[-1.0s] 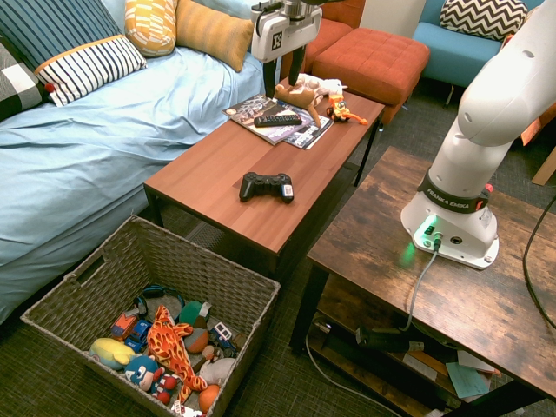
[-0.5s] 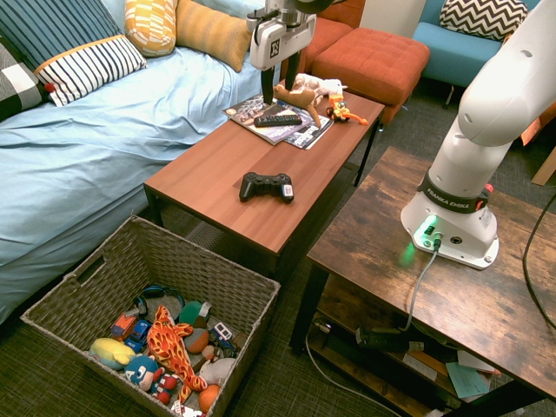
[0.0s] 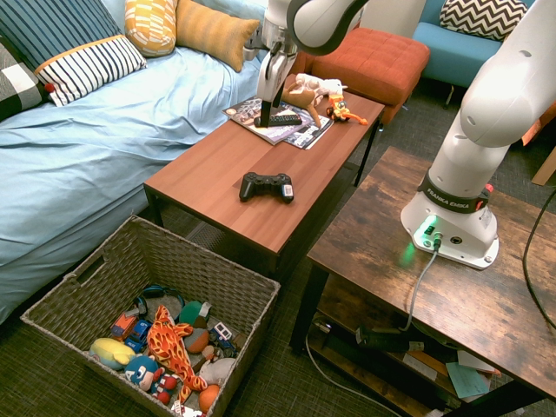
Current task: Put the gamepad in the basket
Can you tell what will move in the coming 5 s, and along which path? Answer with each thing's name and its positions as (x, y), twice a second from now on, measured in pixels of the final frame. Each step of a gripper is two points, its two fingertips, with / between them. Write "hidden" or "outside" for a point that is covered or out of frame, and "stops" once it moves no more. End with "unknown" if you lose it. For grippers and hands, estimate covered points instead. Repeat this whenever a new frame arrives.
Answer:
black gamepad: (267, 186) (267, 186) (267, 186) (266, 186) (265, 186) (263, 185) (252, 187) (213, 197) (184, 243) (177, 288) (180, 307)
robot gripper: (264, 127)/(275, 107) (264, 152)/(273, 131) (265, 176)/(270, 155) (265, 196)/(268, 174) (263, 194)/(266, 176) (262, 192)/(265, 178) (250, 193)/(253, 183) (210, 204)/(215, 194) (180, 249)/(186, 239) (172, 293)/(178, 283) (174, 312)/(180, 301)

